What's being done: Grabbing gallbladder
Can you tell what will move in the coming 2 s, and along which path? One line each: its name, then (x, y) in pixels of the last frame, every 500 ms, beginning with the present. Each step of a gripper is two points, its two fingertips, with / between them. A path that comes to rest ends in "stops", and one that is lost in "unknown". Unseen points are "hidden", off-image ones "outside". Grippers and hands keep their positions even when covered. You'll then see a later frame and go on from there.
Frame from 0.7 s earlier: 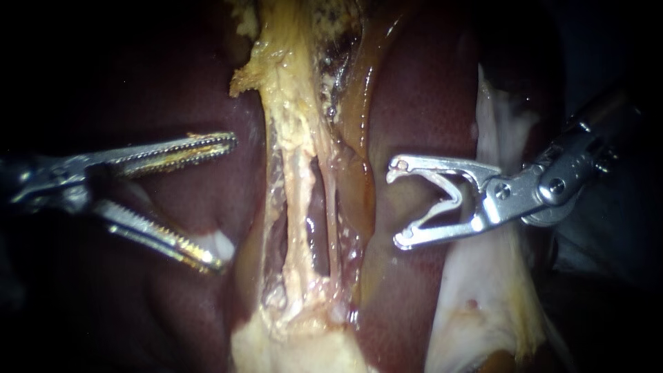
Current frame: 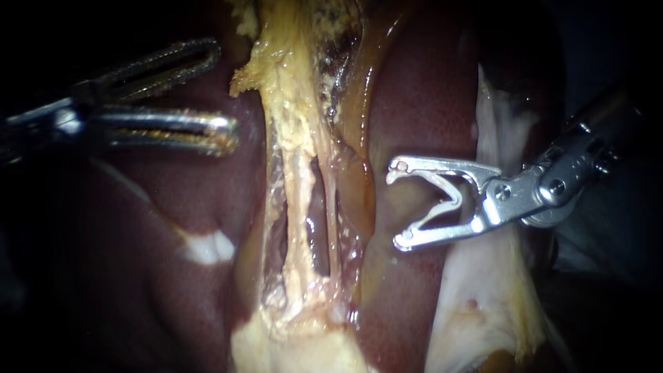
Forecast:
left gripper: (219, 48)/(237, 135) (270, 40)/(294, 98) (268, 31)/(289, 85) (253, 21)/(269, 77) (266, 46)/(285, 88)

